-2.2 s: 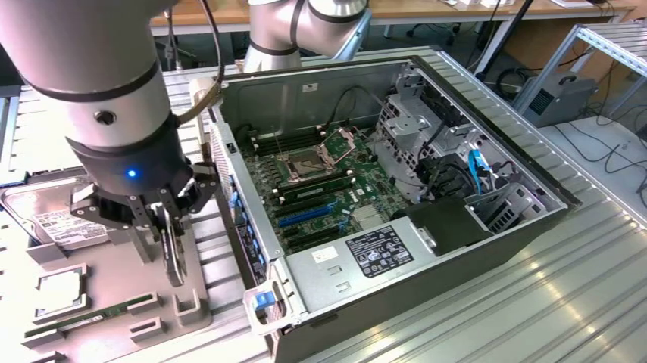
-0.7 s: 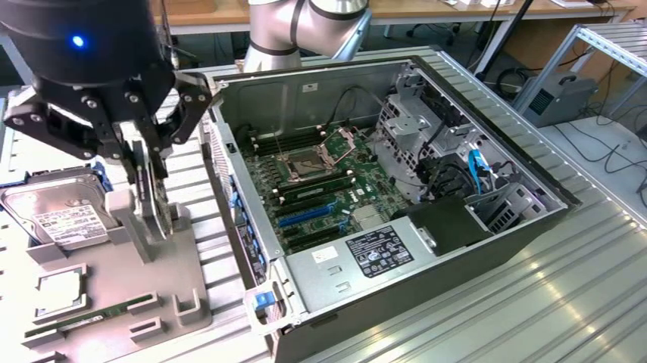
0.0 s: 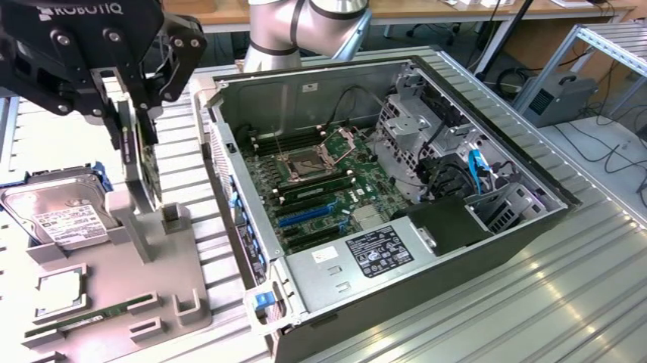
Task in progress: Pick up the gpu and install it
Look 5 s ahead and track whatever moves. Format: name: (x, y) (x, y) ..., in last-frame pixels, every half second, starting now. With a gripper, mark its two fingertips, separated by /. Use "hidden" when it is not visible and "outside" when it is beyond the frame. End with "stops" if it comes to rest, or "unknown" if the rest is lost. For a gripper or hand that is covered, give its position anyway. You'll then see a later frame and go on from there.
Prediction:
graphics card with black fan: (141, 153) (139, 149) (137, 144) (133, 137) (139, 136) (152, 133) (177, 129) (203, 124) (234, 120) (265, 115) (293, 111)
black two-finger gripper: (120, 147)/(152, 142) (118, 143)/(151, 139) (116, 139)/(149, 134) (113, 132)/(147, 127) (120, 131)/(153, 126) (133, 128)/(166, 124) (159, 124)/(189, 120) (186, 120)/(215, 116) (218, 115)/(245, 111) (249, 111)/(274, 106) (278, 106)/(302, 101)

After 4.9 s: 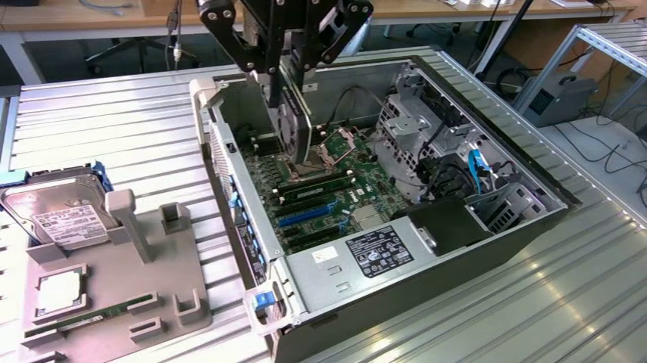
graphics card with black fan: (289, 112) (310, 108) (331, 105) (350, 101) (373, 96) (393, 92) (413, 89) (432, 86) (436, 85) (444, 83) (457, 81)
black two-finger gripper: (274, 107)/(298, 102) (296, 103)/(319, 98) (318, 100)/(340, 95) (339, 96)/(360, 91) (363, 92)/(383, 87) (384, 88)/(403, 83) (405, 85)/(423, 80) (426, 83)/(443, 77) (430, 82)/(447, 76) (439, 80)/(456, 74) (454, 78)/(470, 72)

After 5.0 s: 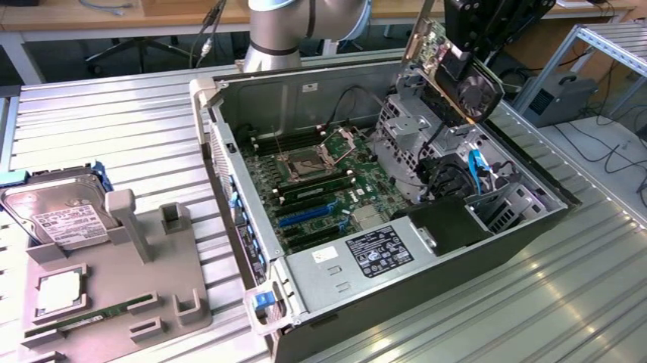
graphics card with black fan: (457, 81) (457, 81) (456, 81) (454, 85) (450, 93) (445, 101) (441, 109) (436, 110) (432, 108) (428, 106) (423, 105)
black two-finger gripper: (454, 78)/(470, 72) (454, 78)/(470, 72) (453, 79)/(469, 73) (451, 83)/(467, 77) (447, 91)/(462, 85) (442, 100)/(457, 94) (438, 108)/(452, 102) (433, 109)/(447, 103) (429, 107)/(443, 101) (425, 105)/(439, 99) (420, 104)/(434, 97)

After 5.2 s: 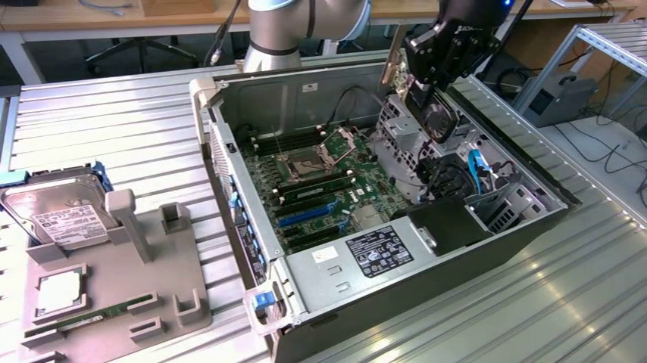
graphics card with black fan: (422, 104) (422, 104) (421, 104) (421, 103) (420, 102) (419, 101) (417, 99) (415, 98) (413, 98) stops

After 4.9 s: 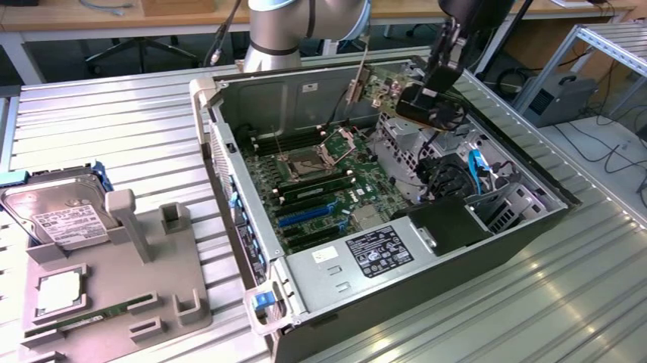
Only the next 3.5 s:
graphics card with black fan: (409, 98) (408, 99) (406, 101) (405, 103) (403, 104) (401, 106) (398, 109) (395, 111)
black two-finger gripper: (425, 107)/(428, 97) (426, 107)/(427, 97) (428, 108)/(427, 98) (428, 108)/(426, 98) (429, 109)/(425, 99) (428, 110)/(422, 100) (424, 112)/(419, 102) (422, 114)/(416, 104)

